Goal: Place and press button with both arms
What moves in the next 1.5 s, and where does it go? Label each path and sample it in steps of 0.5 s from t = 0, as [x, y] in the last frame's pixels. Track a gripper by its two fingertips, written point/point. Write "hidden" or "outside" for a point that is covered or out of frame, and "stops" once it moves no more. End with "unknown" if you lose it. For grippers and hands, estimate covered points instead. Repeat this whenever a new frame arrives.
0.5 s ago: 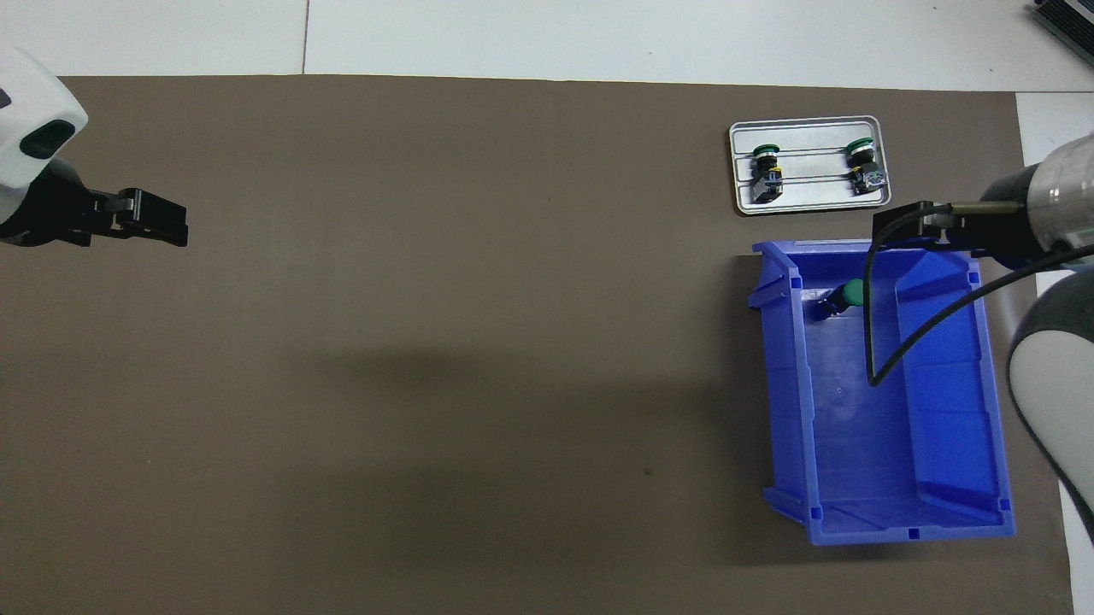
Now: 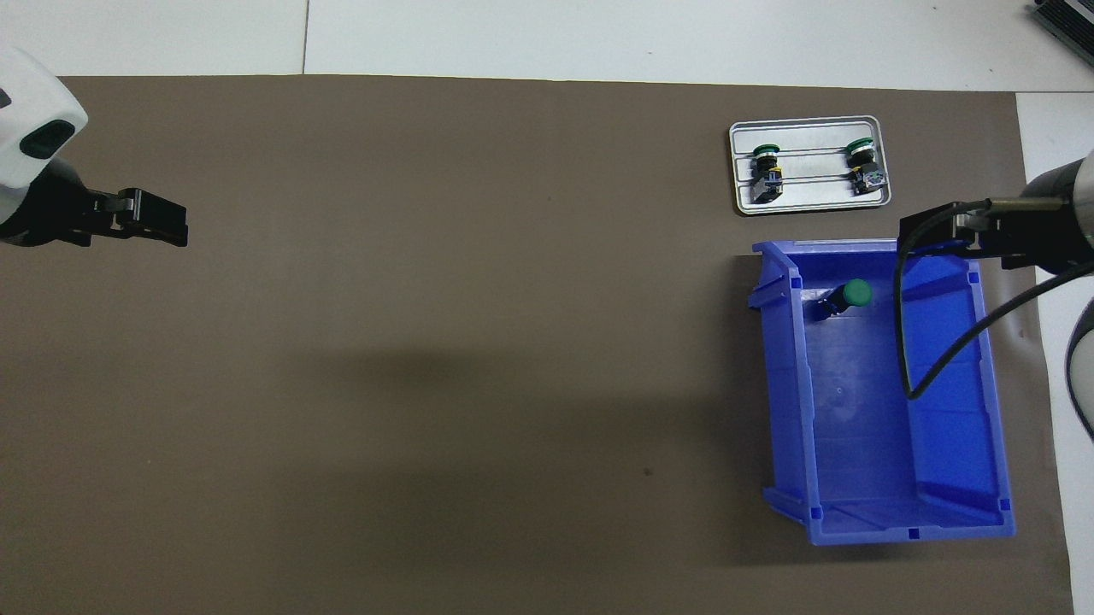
robot's right gripper: [1007, 273]/[907, 265] [1015, 274]/[915, 265] [1027, 272]/[928, 265] [1034, 272]/[933, 266]

